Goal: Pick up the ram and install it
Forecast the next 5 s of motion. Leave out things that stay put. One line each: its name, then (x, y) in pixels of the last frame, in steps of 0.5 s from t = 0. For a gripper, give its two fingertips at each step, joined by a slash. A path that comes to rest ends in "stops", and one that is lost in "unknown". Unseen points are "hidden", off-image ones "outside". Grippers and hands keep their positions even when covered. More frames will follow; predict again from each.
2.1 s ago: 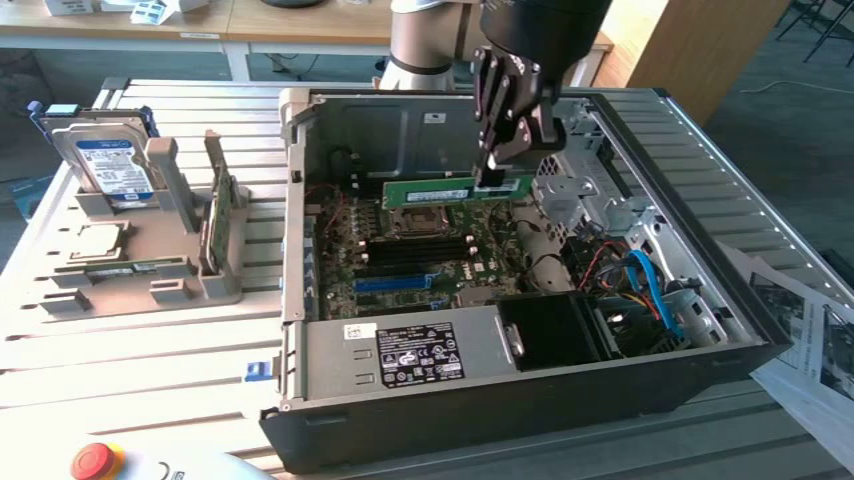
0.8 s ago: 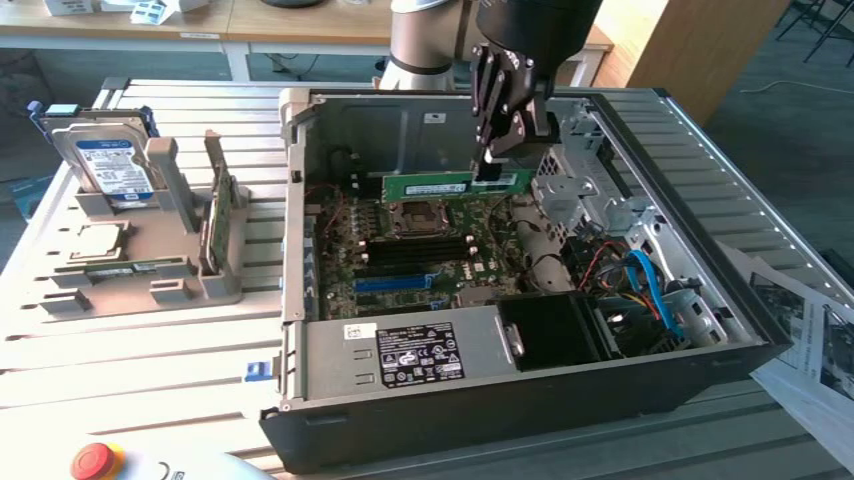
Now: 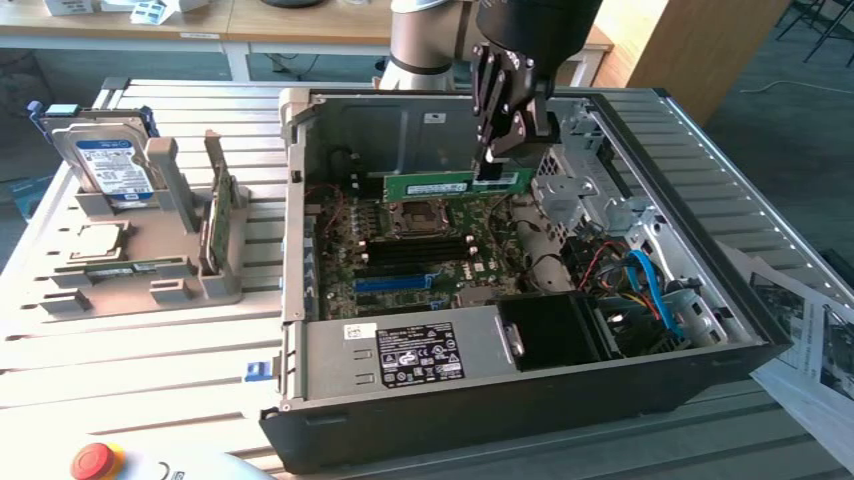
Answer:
green RAM stick: (458, 185) (458, 184) (458, 184) (457, 184) (456, 183) (453, 179) (451, 174) (448, 169) (445, 164) (441, 158) (439, 153)
gripper: (482, 177)/(483, 178) (483, 177)/(483, 178) (482, 177)/(483, 178) (482, 177)/(483, 178) (481, 177)/(482, 178) (478, 172)/(478, 174) (474, 167)/(475, 168) (471, 161)/(471, 162) (467, 155)/(468, 157) (464, 150)/(465, 151) (461, 145)/(462, 146)

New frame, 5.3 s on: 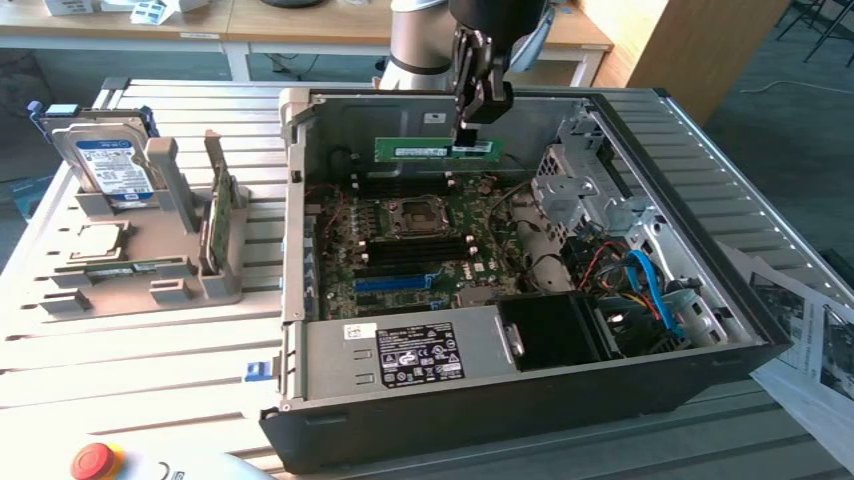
green RAM stick: (438, 149) (438, 149) (437, 150) (437, 153) (437, 155) (436, 160) (435, 165) (434, 171) (432, 177) (432, 183) (431, 188)
gripper: (460, 143)/(460, 144) (460, 142)/(460, 143) (460, 142)/(460, 143) (460, 142)/(460, 143) (459, 146)/(459, 147) (457, 153)/(458, 154) (456, 160)/(456, 161) (454, 166)/(455, 167) (453, 172)/(454, 173) (453, 178)/(453, 179) (451, 184)/(451, 185)

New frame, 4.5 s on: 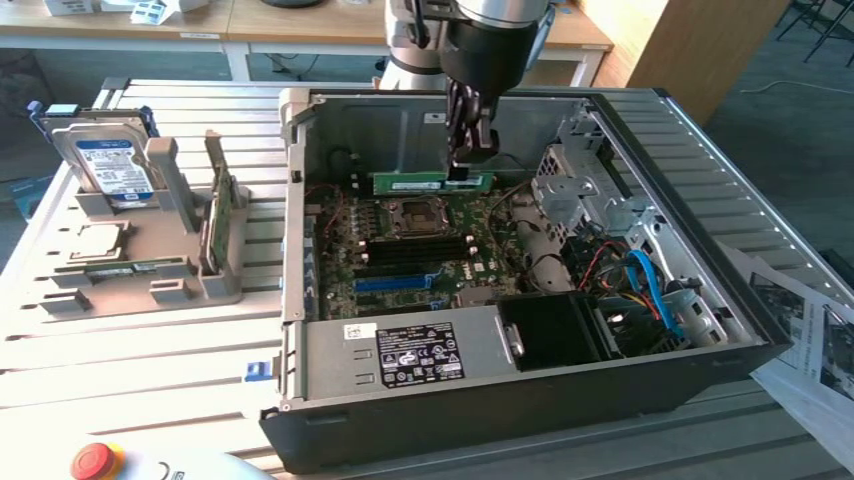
green RAM stick: (432, 183) (431, 188) (431, 194) (430, 200) (429, 204) (428, 210) (427, 215) (426, 220) (425, 224) stops
gripper: (453, 178)/(453, 179) (451, 184)/(451, 185) (449, 190)/(450, 191) (448, 195)/(448, 196) (447, 201)/(447, 202) (445, 206)/(445, 207) (444, 212)/(444, 213) (442, 217)/(442, 218) (440, 222)/(440, 223) (439, 227)/(439, 228) (438, 229)/(439, 230)

